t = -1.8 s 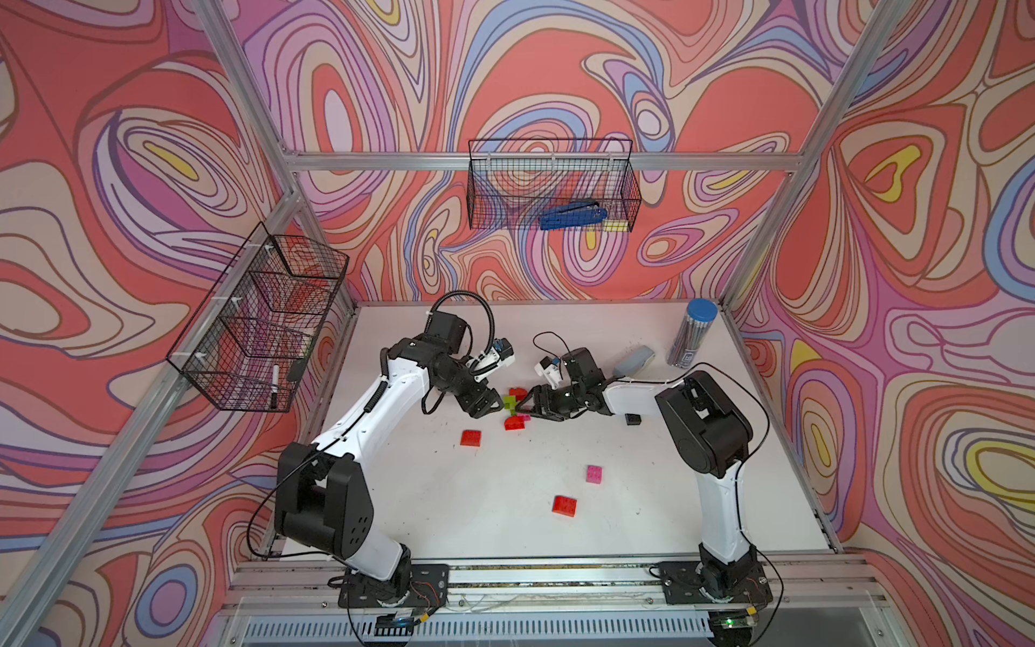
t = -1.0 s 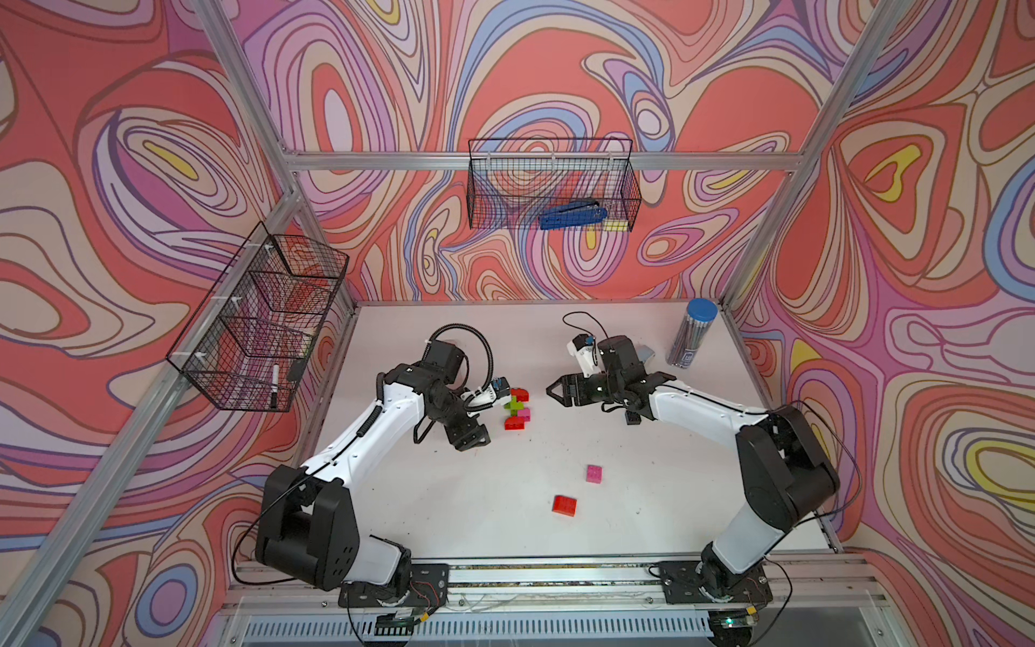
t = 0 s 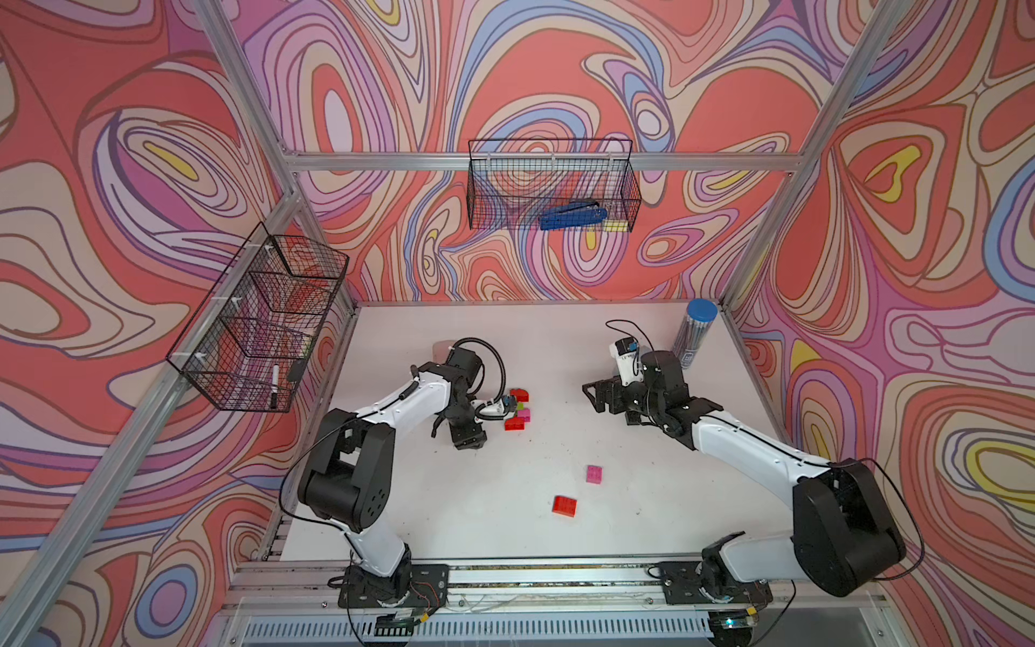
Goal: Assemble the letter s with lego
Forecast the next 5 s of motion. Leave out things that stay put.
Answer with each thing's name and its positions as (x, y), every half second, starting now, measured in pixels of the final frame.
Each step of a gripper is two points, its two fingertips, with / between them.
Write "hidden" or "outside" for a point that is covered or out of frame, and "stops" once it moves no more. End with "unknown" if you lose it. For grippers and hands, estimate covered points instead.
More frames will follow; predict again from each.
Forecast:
robot's left gripper: (474, 424)/(479, 447) (475, 426)/(479, 449) (474, 434)/(476, 447) (488, 439)/(490, 450) (537, 425)/(540, 437) (557, 421)/(559, 432) (559, 422)/(560, 433) (564, 416)/(565, 434) (558, 403)/(564, 430) (533, 411)/(545, 441) (528, 420)/(544, 448)
robot's right gripper: (584, 387)/(613, 380) (583, 389)/(612, 381) (584, 389)/(612, 381) (584, 392)/(611, 385) (591, 407)/(617, 403) (601, 416)/(627, 415) (602, 425)/(626, 430) (606, 437)/(631, 443) (594, 445)/(619, 451) (583, 460)/(607, 465) (584, 467)/(603, 470)

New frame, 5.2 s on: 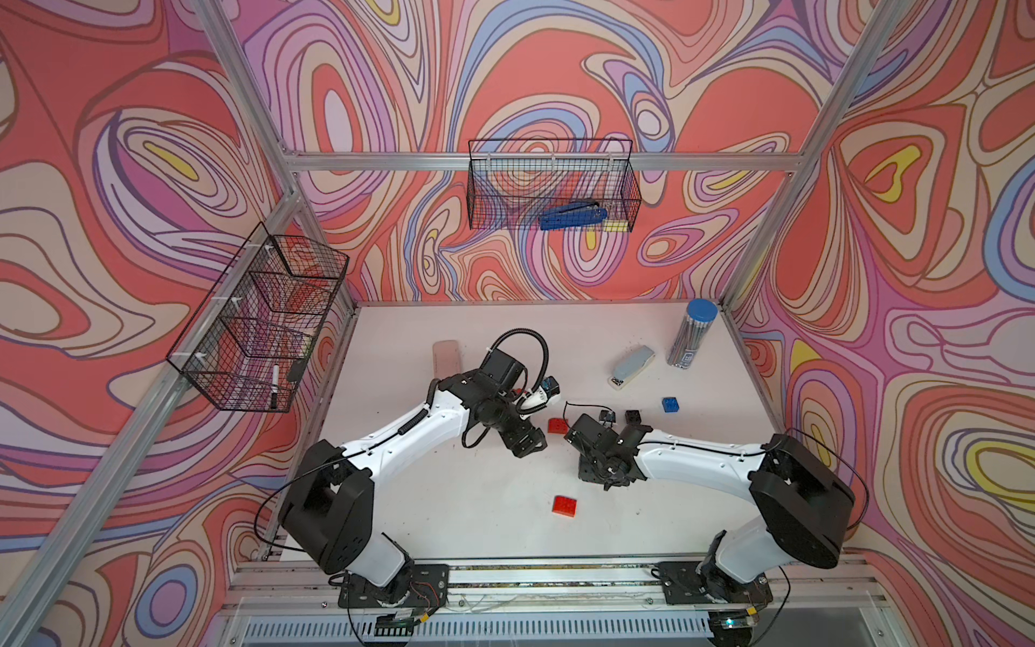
robot's right gripper: (588, 469)/(603, 471) (589, 467)/(603, 469) (573, 429)/(586, 432) (562, 414)/(574, 417) (563, 416)/(575, 417) (562, 415)/(574, 416) (561, 413)/(574, 414) (562, 415)/(577, 415) (564, 409)/(584, 409) (606, 398)/(634, 397) (620, 404)/(641, 406)

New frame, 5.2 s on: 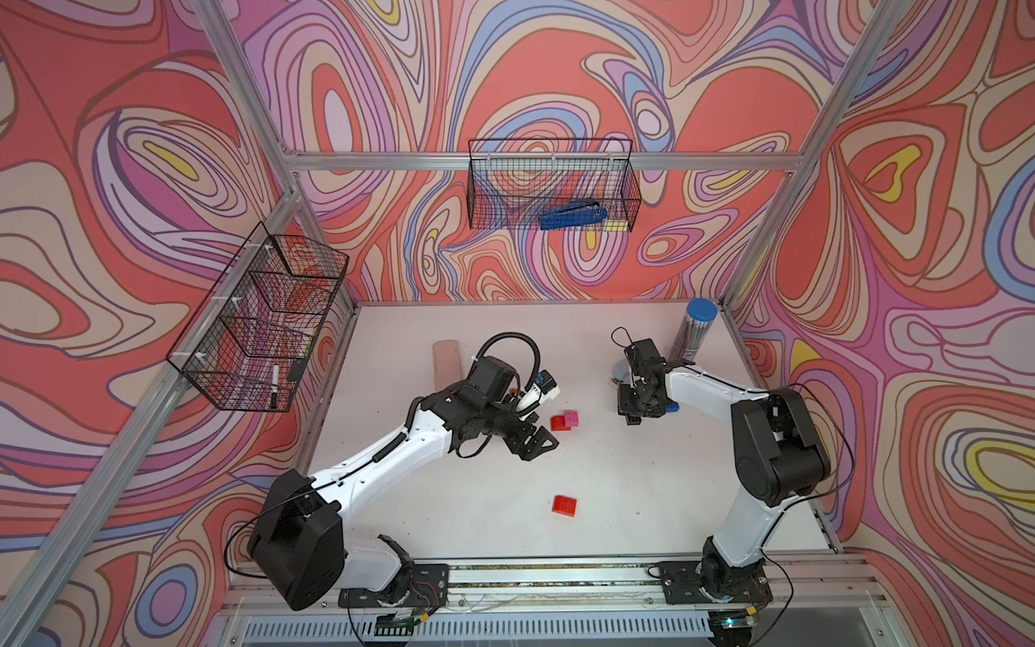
black lego brick: (632, 417) (632, 417) (622, 414) (592, 409) hidden hidden hidden hidden hidden hidden (564, 412)
robot's left gripper: (538, 420)/(557, 445) (536, 421)/(555, 445) (524, 418)/(544, 442) (518, 424)/(539, 447) stops
robot's right gripper: (620, 409)/(640, 410) (626, 415)/(640, 417) (618, 410)/(631, 412) (569, 405)/(583, 405) (561, 413)/(574, 413) (559, 412)/(572, 412) (558, 411)/(571, 411) (557, 411)/(570, 411) (557, 411)/(571, 411) (557, 411)/(573, 411) (572, 395)/(594, 395)

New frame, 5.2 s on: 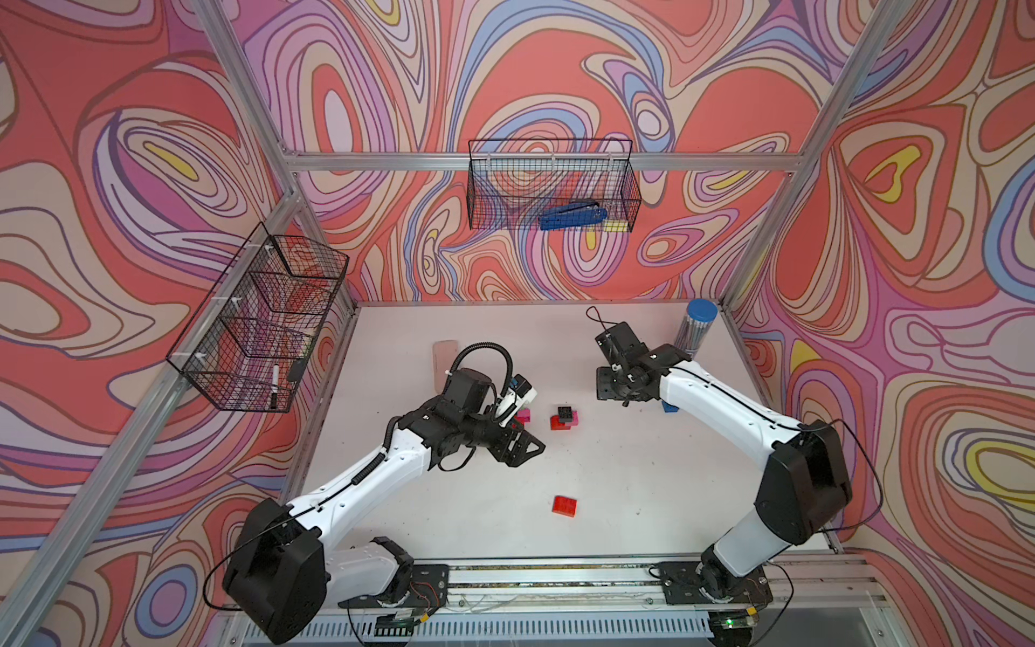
blue lego brick: (670, 404) (670, 404) (670, 404) (670, 404) (634, 421) hidden hidden hidden (563, 466) hidden hidden
robot's left gripper: (523, 428)/(543, 448) (534, 417)/(555, 436) (534, 415)/(555, 434) (534, 415)/(555, 434) (518, 420)/(540, 438) (508, 433)/(531, 450) (506, 436)/(529, 454) (506, 436)/(529, 454) (505, 436)/(528, 454) stops
robot's right gripper: (602, 387)/(627, 387) (652, 386)/(679, 388) (662, 397)/(682, 399) (664, 402)/(676, 403) (627, 414)/(639, 416) (571, 456)/(585, 457) (556, 460)/(570, 461) (551, 458)/(572, 458) (555, 491)/(574, 482) (551, 504)/(569, 490) (555, 514)/(570, 500)

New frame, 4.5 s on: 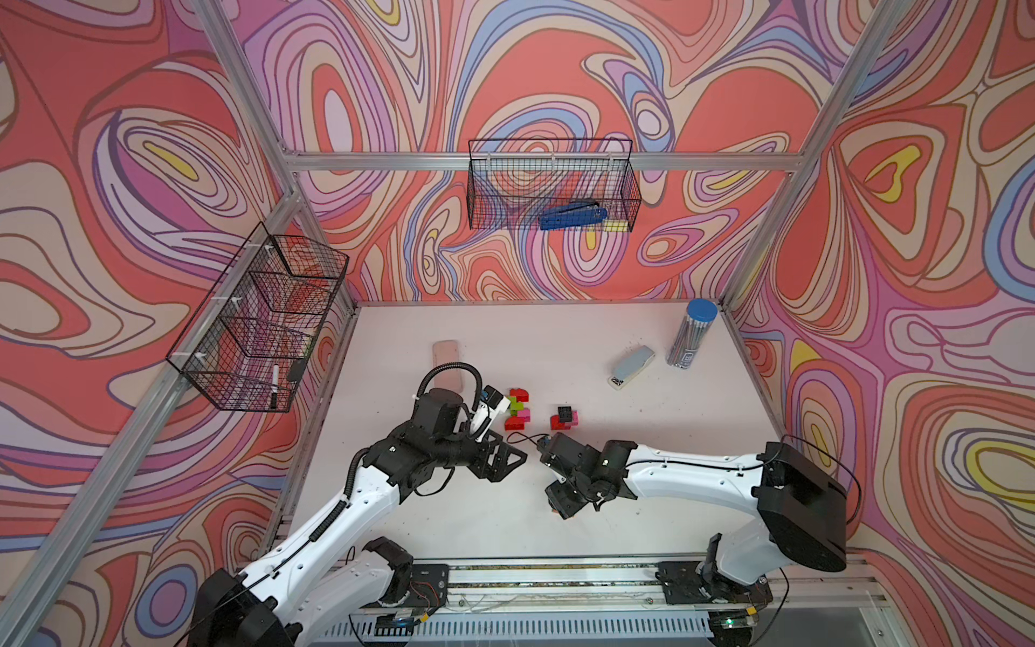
robot's right gripper: (551, 504)/(569, 490) (555, 514)/(570, 500) (560, 513)/(570, 504) (579, 489)/(593, 487) (584, 479)/(597, 483) (579, 480)/(597, 487) (573, 482)/(591, 489) (567, 477)/(587, 480) (571, 450)/(588, 436) (601, 480)/(607, 451) (594, 490)/(593, 460)

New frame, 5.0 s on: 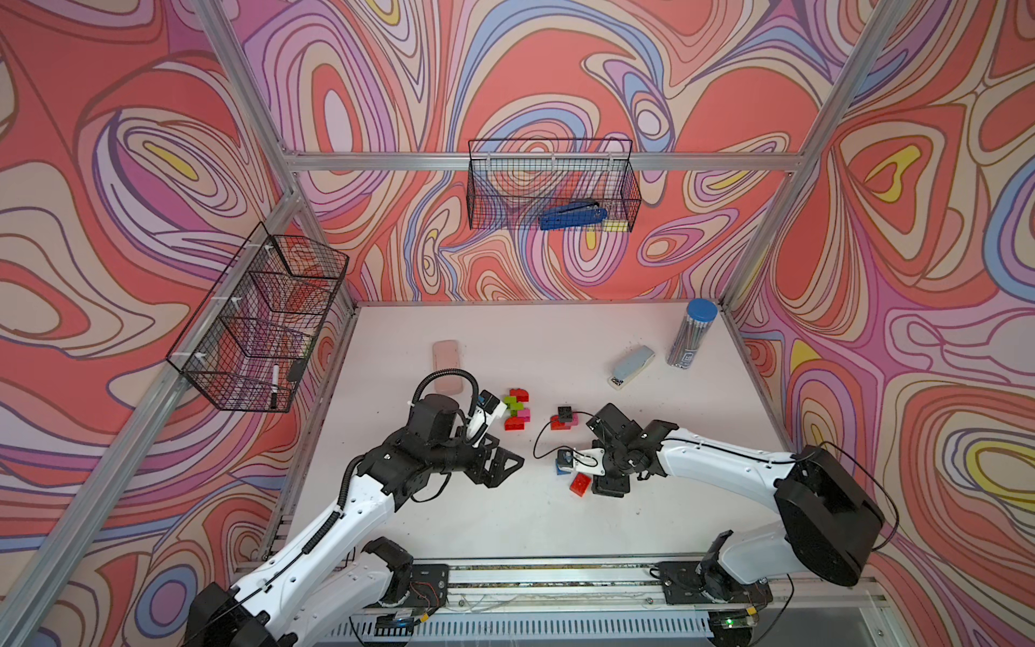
red lego brick: (581, 484) (577, 485) (573, 486) (570, 489) (568, 490) (572, 481) (574, 468) (571, 461) stops
robot's right gripper: (594, 490)/(594, 460) (583, 495)/(580, 467) (578, 494)/(575, 474) (578, 498)/(576, 479) (571, 500)/(570, 482) (570, 497)/(569, 483) (581, 474)/(580, 460) stops

